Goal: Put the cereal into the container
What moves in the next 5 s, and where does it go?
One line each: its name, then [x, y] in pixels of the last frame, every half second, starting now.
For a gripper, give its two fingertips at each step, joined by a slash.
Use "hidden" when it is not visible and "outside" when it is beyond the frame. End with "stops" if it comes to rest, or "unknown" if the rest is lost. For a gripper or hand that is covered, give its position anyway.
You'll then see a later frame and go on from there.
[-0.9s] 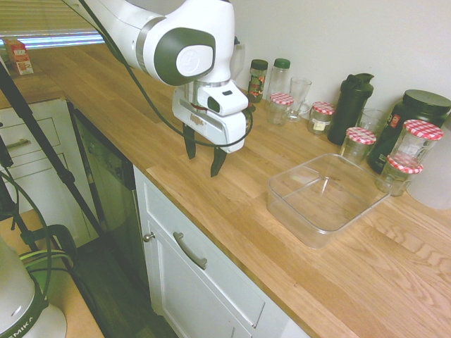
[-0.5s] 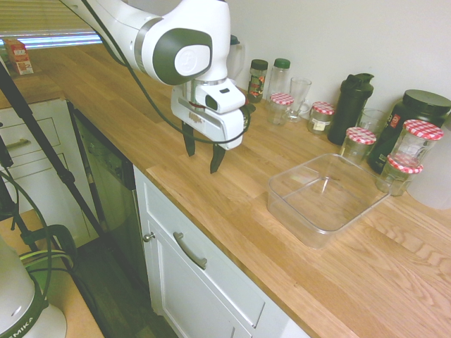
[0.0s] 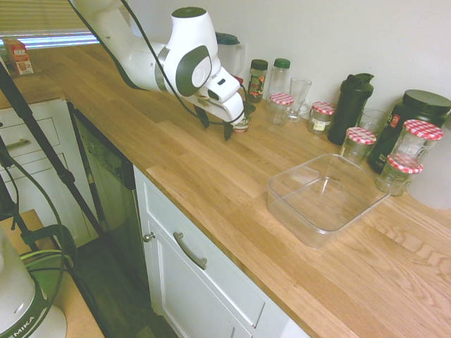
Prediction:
dark oatmeal cereal cup: [241, 118] [240, 118] [239, 118] [238, 117] [236, 116] [244, 102] [282, 92] [330, 110] [341, 154] [331, 180] [326, 190]
gripper: [226, 139]/[206, 127] [240, 127]/[221, 117] [245, 123]/[226, 115] [244, 122]/[226, 113] [243, 120]/[226, 112] [244, 109]/[229, 102] [283, 92]/[266, 84] [339, 109]/[319, 99] [354, 160]/[334, 145] [333, 189]/[316, 173] [330, 194]/[314, 178]

